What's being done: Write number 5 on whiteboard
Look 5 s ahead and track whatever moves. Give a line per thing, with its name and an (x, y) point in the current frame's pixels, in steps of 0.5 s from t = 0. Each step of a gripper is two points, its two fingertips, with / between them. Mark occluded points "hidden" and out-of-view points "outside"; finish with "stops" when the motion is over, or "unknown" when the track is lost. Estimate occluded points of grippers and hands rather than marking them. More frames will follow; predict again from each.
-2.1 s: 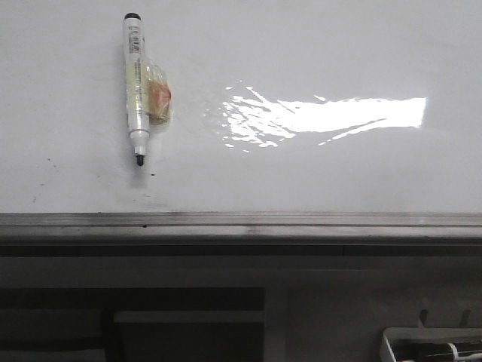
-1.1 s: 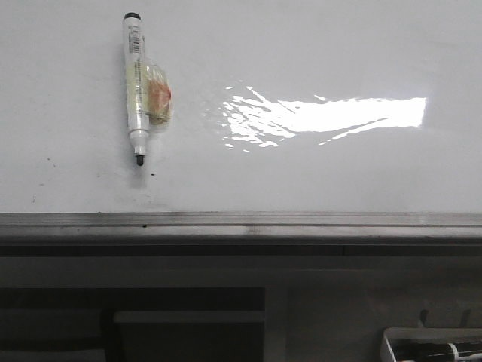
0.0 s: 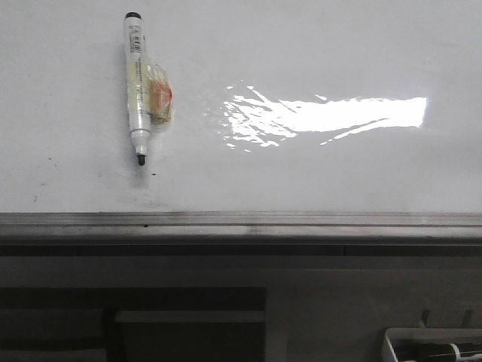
white marker with taped red magnet: (138, 90) (138, 90) (138, 90) (151, 111) (183, 164) (206, 137) (230, 142) (227, 143) (245, 164) (306, 48) (288, 36)
robot's left gripper: outside outside (104, 123)/(145, 107) (150, 141)/(160, 137) (148, 215)/(150, 226) (173, 180)/(172, 195) (196, 187)/(194, 204) (196, 186)/(194, 203) (187, 95)/(194, 150) outside outside
robot's right gripper: outside outside outside outside (467, 42)/(480, 33) (300, 44)/(333, 30) (249, 49)/(292, 35) (249, 77)/(263, 70) (265, 91)/(276, 84) outside outside

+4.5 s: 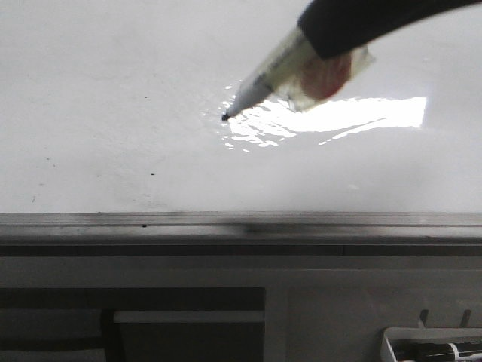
white marker with taped red magnet: (306, 48) (288, 36) (270, 24) (271, 35) (274, 58) (282, 80) (341, 98) (267, 90) (269, 49) (273, 57) (272, 57)
robot's right gripper: outside outside outside outside (302, 36)/(312, 33) (309, 54)/(319, 51) (373, 55)/(383, 52) (265, 83)/(276, 80) outside (296, 14)/(307, 12) (297, 16)/(308, 14)

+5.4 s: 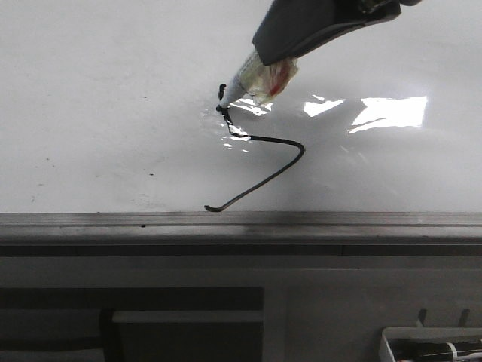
white marker with taped red magnet: (262, 60) (305, 45) (346, 26) (306, 36) (233, 66) (192, 76) (186, 63) (180, 49) (154, 67) (123, 93) (116, 99)
robot's left gripper: outside outside outside outside (75, 93)/(59, 121) (152, 92)/(154, 117) (150, 114)/(148, 128) (159, 104)/(160, 114) (131, 67)/(140, 65) (119, 139)/(129, 137) (121, 147)/(134, 144)
robot's right gripper: (290, 22)/(301, 20) (334, 12)/(345, 12) outside outside (231, 21)/(238, 11) (219, 5)/outside outside outside outside outside outside

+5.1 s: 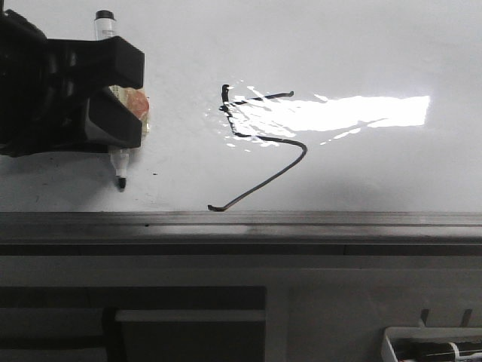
robot's left gripper: (117, 151)/(137, 145) (106, 152)/(162, 132) (9, 4)/outside outside outside outside stops

